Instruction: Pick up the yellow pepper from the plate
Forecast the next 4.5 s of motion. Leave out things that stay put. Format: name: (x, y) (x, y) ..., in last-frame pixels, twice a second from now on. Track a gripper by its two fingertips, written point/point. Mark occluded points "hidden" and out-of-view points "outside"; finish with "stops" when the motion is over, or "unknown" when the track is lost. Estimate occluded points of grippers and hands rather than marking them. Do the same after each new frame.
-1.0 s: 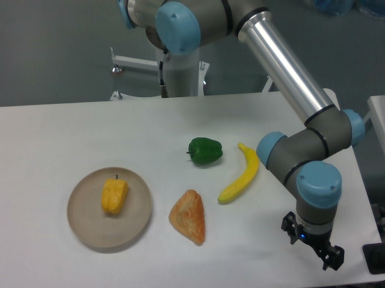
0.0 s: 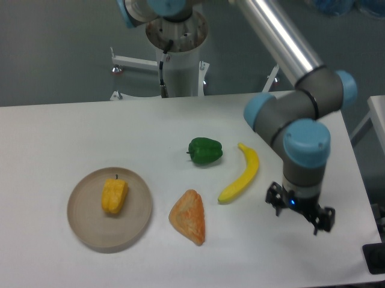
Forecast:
yellow pepper: (114, 196) (114, 196) (114, 196) (114, 196) (114, 196) (114, 196) (113, 197) (123, 200) (202, 197) (241, 203)
gripper: (316, 231)/(282, 214) (256, 201)/(220, 191) (184, 193)/(150, 182) (152, 194)/(120, 184) (131, 193)/(100, 183) (129, 193)/(100, 183) (124, 194)/(109, 189) (126, 198)/(113, 191) (216, 196)/(202, 188) (253, 203)/(237, 195)

